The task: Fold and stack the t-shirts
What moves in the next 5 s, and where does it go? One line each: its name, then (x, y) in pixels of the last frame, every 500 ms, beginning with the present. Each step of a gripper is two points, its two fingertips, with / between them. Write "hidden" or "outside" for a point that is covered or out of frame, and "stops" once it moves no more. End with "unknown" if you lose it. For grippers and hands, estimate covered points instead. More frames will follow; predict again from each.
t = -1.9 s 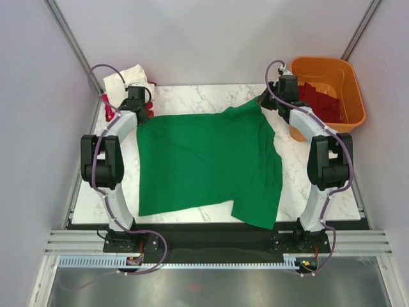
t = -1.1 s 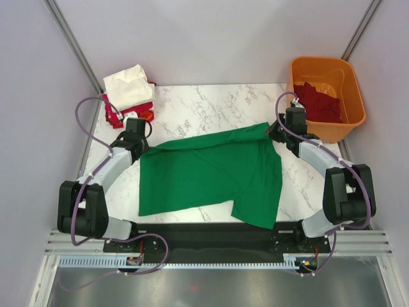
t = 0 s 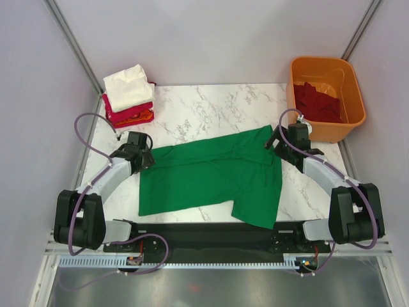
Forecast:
green t-shirt: (215, 176) (215, 176) (215, 176) (215, 176) (215, 176) (215, 176) (215, 176) (215, 176) (215, 176) (213, 174) (202, 166)
robot's left gripper: (129, 171)/(147, 163) (133, 169)/(150, 160) (145, 188)/(161, 178) (146, 157)/(158, 152) (143, 163)/(155, 158) (151, 166)/(151, 166) (148, 171)/(153, 169) (140, 168)/(156, 160) (135, 160)/(143, 156) (144, 150)/(144, 150) (129, 137)/(129, 137)
robot's right gripper: (265, 145)/(281, 154) (264, 142)/(281, 151) (225, 147)/(243, 149) (246, 130)/(264, 134) (243, 134)/(261, 138) (242, 135)/(261, 138) (242, 137)/(260, 140) (243, 137)/(261, 140) stops

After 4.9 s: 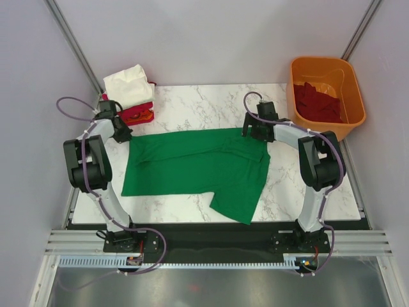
green t-shirt: (203, 167) (201, 159) (201, 159) (201, 159) (201, 159) (202, 158) (202, 158) (202, 158) (197, 152) (196, 144) (198, 141)
robot's left gripper: (130, 139)/(130, 139) (123, 136)/(135, 126) (125, 180)/(138, 167) (124, 191)/(134, 179) (126, 184)/(126, 183) (131, 178)/(131, 178) (133, 174)/(133, 174) (133, 172)/(133, 172) (134, 166)/(134, 166) (131, 150)/(131, 150) (128, 141)/(128, 141)
robot's right gripper: (244, 135)/(261, 139) (240, 125)/(258, 129) (232, 137)/(250, 138) (232, 141)/(249, 143) (231, 143)/(249, 145) (245, 178)/(263, 183) (232, 206)/(249, 210) (241, 208)/(241, 208) (235, 167)/(235, 167) (231, 124)/(231, 124) (234, 111)/(234, 111)

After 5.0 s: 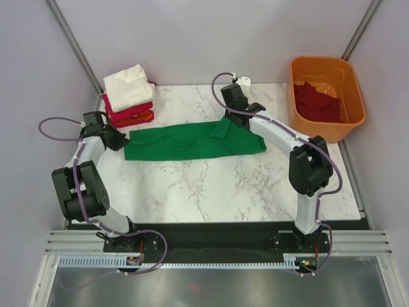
green t-shirt: (198, 141) (199, 140) (199, 140) (199, 140) (199, 140) (199, 140) (201, 141) (201, 141) (199, 133) (202, 153) (202, 156)
robot's left gripper: (128, 141)/(128, 141) (131, 145)/(131, 144) (124, 144)/(133, 130) (127, 155)/(136, 143) (131, 165)/(139, 155) (135, 161)/(136, 160) (136, 159)/(137, 159) (137, 159)/(137, 159) (158, 168)/(158, 168) (200, 200)/(208, 198) (203, 164)/(221, 160)
robot's right gripper: (234, 111)/(234, 111) (244, 112)/(244, 112) (234, 118)/(253, 120) (248, 132)/(267, 137) (246, 146)/(265, 151) (244, 147)/(260, 153) (252, 149)/(269, 157) (258, 151)/(262, 153) (247, 115)/(247, 115) (221, 95)/(233, 101) (233, 124)/(250, 129)

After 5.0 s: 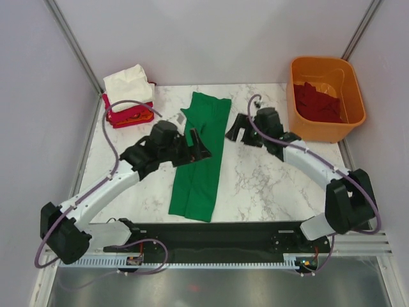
green t-shirt: (202, 156) (202, 156) (202, 156) (204, 154) (209, 156) (213, 161) (213, 161) (213, 162) (213, 162) (212, 156) (211, 141)
robot's left gripper: (193, 160)/(210, 155) (162, 173)/(179, 167) (161, 183)/(177, 177) (169, 198)/(182, 193) (175, 215)/(189, 210) (185, 221)/(198, 218) (190, 224)/(201, 222) (197, 224)/(199, 224) (201, 222)/(201, 222) (206, 205)/(206, 205) (197, 167)/(197, 167)
robot's right gripper: (226, 137)/(242, 141) (216, 203)/(229, 204) (204, 219)/(211, 219) (223, 210)/(223, 210) (237, 216)/(237, 216) (238, 222)/(238, 222) (237, 222)/(237, 222) (237, 223)/(237, 223) (238, 225)/(238, 225) (231, 205)/(231, 205) (231, 158)/(231, 158)

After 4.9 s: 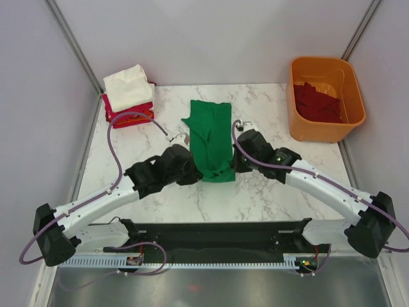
green t-shirt: (211, 141) (211, 140) (211, 139) (211, 138) (211, 139) (211, 139) (210, 153) (210, 155) (210, 150) (209, 144) (206, 138)
robot's left gripper: (201, 175)/(201, 175) (193, 150)/(193, 150) (186, 129)/(202, 124) (177, 154)/(193, 149) (186, 177)/(199, 174) (197, 175)/(197, 175) (197, 190)/(197, 190) (199, 169)/(199, 169) (196, 144)/(196, 144) (193, 133)/(193, 133) (178, 121)/(194, 115)
robot's right gripper: (231, 165)/(231, 165) (229, 145)/(229, 145) (215, 121)/(234, 121) (231, 155)/(249, 156) (225, 171)/(235, 174) (229, 175)/(229, 175) (235, 186)/(235, 186) (235, 160)/(235, 160) (232, 142)/(232, 142) (227, 129)/(227, 129) (219, 112)/(234, 116)

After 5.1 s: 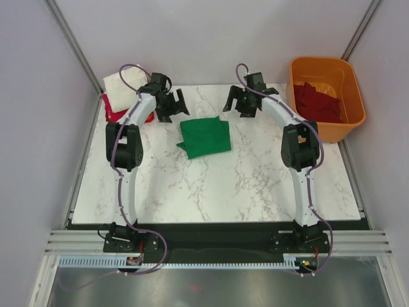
green t-shirt: (205, 137) (205, 137) (205, 137) (206, 137) (206, 138) (206, 140) (207, 144) (207, 144) (207, 145) (205, 146) (203, 146)
robot's left gripper: (173, 121)/(189, 114) (175, 116)/(191, 110) (177, 128)/(191, 123) (185, 128)/(186, 128) (189, 122)/(189, 122) (193, 125)/(193, 125) (197, 127)/(197, 127) (187, 122)/(194, 120) (204, 139)/(204, 139) (198, 158)/(198, 158) (173, 144)/(191, 140)
robot's right gripper: (224, 111)/(239, 116) (213, 103)/(226, 106) (212, 114)/(224, 117) (214, 118)/(217, 119) (219, 123)/(219, 123) (224, 126)/(224, 126) (228, 130)/(228, 130) (226, 116)/(242, 119) (217, 149)/(217, 149) (224, 161)/(224, 161) (234, 144)/(248, 147)

